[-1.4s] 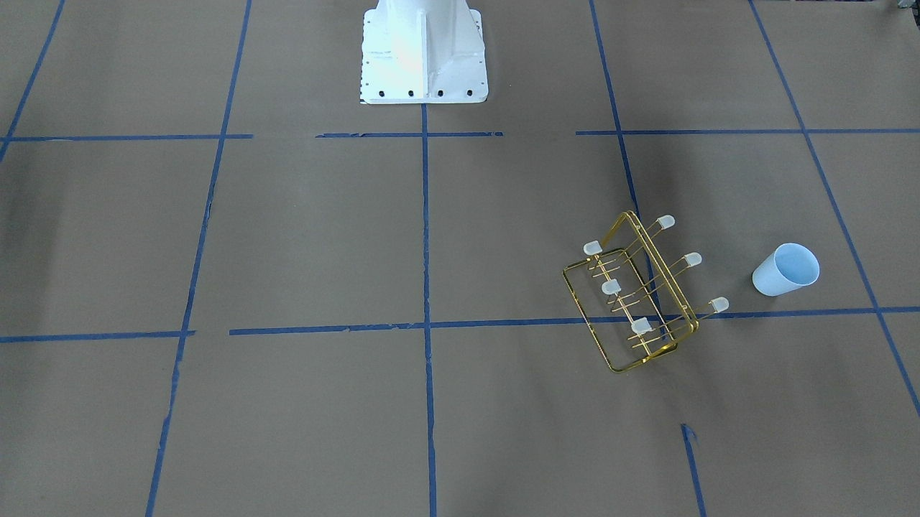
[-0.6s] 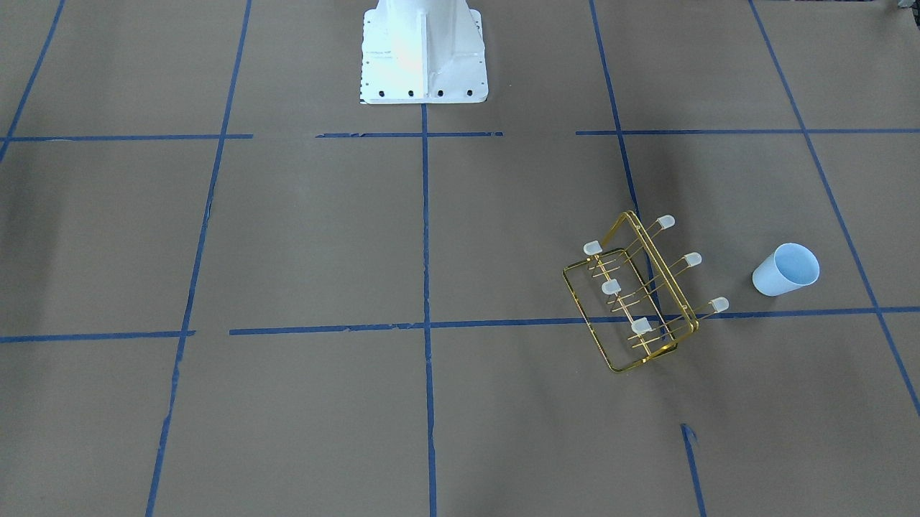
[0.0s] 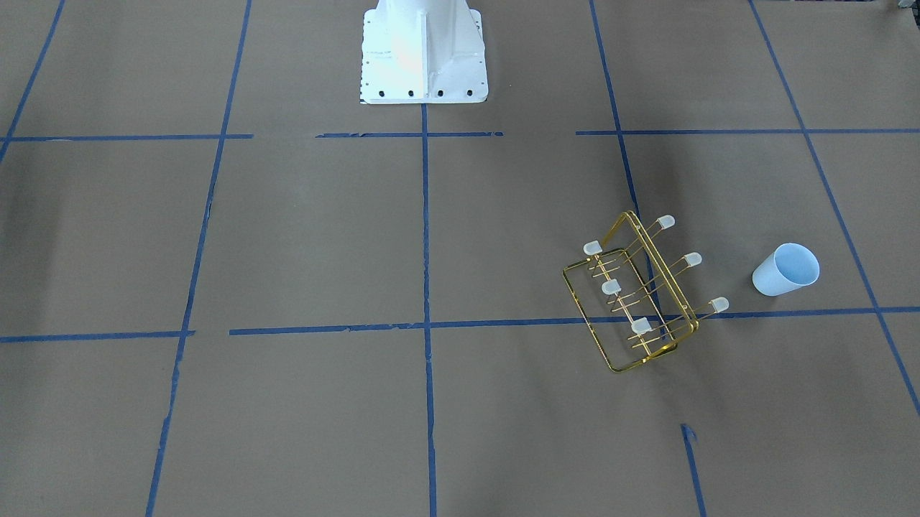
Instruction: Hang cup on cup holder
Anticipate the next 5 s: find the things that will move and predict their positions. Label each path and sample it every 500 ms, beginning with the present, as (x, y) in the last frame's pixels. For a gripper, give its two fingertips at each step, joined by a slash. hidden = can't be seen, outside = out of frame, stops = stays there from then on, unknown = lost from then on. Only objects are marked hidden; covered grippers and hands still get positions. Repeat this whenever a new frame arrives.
robot's left gripper: outside outside outside outside outside outside outside outside/(864, 225) (870, 226)/(817, 231) (848, 230)/(798, 236) (847, 242)/(799, 250)

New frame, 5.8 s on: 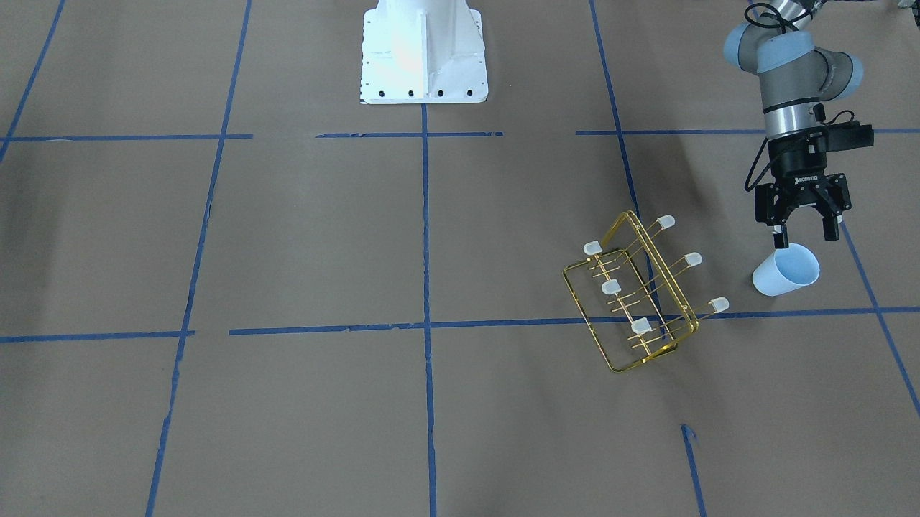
robot's left gripper: (833, 240)/(785, 248) (830, 239)/(781, 247) (823, 241)/(775, 250) (811, 253)/(764, 261) (806, 258)/(760, 266) (814, 269)/(768, 277) (820, 283)/(775, 293) (811, 288)/(767, 298) (806, 290)/(762, 298) (800, 293)/(768, 299) (795, 275)/(762, 278)

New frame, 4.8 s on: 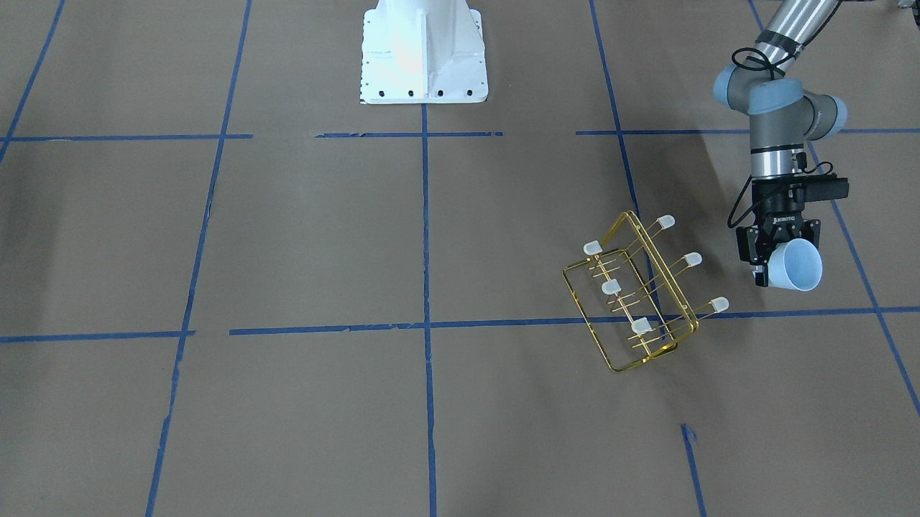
light blue cup: (792, 266) (786, 241) (779, 216) (795, 202) (823, 197) (796, 184) (768, 176) (741, 187) (713, 199) (695, 208) (680, 215)
robot's left gripper: (797, 282)/(765, 287) (804, 257)/(763, 258) (808, 240)/(761, 239) (816, 227)/(773, 230) (864, 211)/(833, 223) (846, 187)/(836, 201) (785, 179)/(792, 193) (740, 197)/(755, 207) (722, 207)/(738, 216) (707, 211)/(724, 220) (690, 221)/(709, 230)

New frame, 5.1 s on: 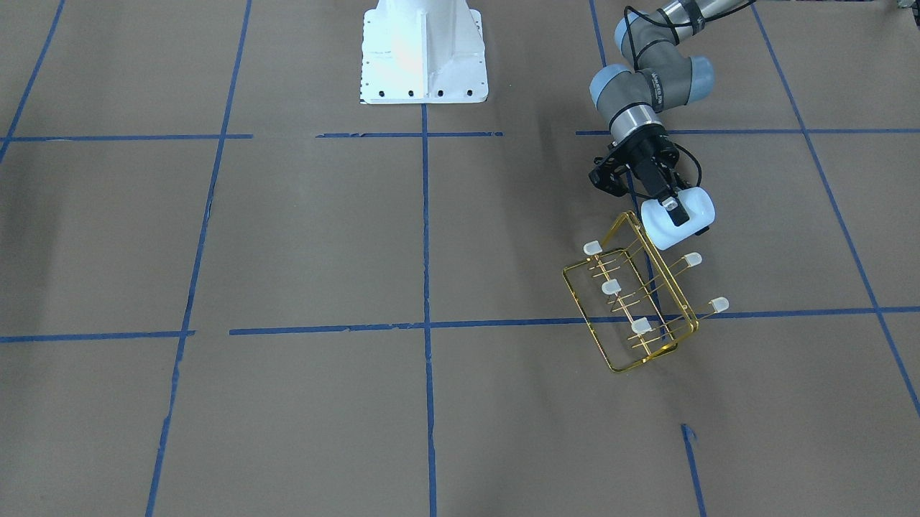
light blue cup: (677, 217) (667, 221) (658, 224) (657, 228) stops
robot's left gripper: (685, 224)/(704, 232) (670, 230)/(690, 237) (664, 230)/(686, 238) (660, 225)/(687, 235) (677, 214)/(702, 227) (725, 186)/(741, 205) (777, 158)/(766, 191) (798, 163)/(750, 194) (789, 173)/(723, 188) (794, 198)/(726, 199) (803, 219)/(740, 205)

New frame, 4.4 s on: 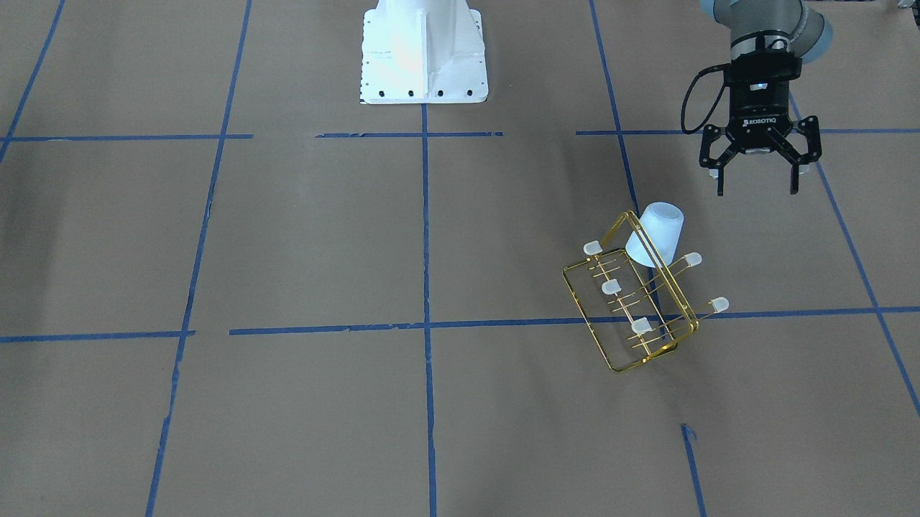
robot's left gripper: (791, 194)/(723, 196) (802, 217)/(738, 205) (825, 226)/(765, 211) (882, 231)/(818, 221) outside/(894, 201) outside outside outside outside outside outside

